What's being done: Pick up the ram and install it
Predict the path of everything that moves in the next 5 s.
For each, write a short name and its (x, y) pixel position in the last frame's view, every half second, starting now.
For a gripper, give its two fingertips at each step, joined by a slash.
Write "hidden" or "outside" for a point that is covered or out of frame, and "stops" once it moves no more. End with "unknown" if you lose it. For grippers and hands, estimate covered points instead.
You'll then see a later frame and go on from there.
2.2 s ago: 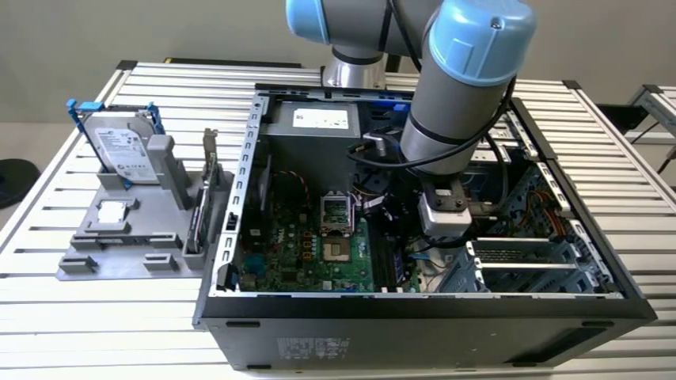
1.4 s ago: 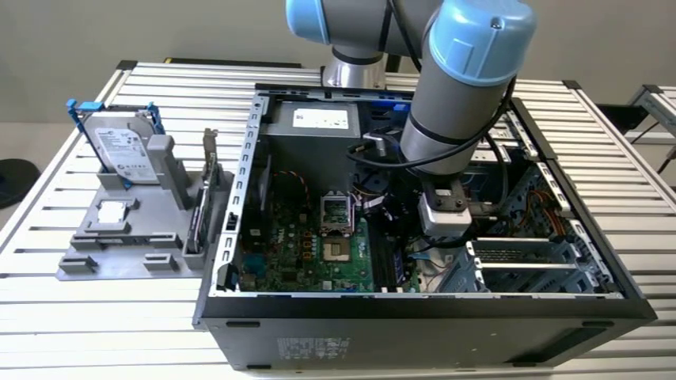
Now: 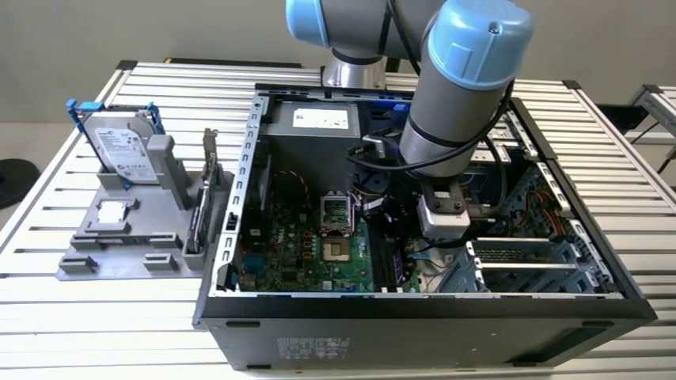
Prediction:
gripper: (396, 249)/(396, 249) (396, 249)/(396, 249) (369, 243)/(426, 244) (369, 243)/(426, 244) (370, 238)/(428, 240) (372, 230)/(432, 232) (401, 235)/(401, 235) stops

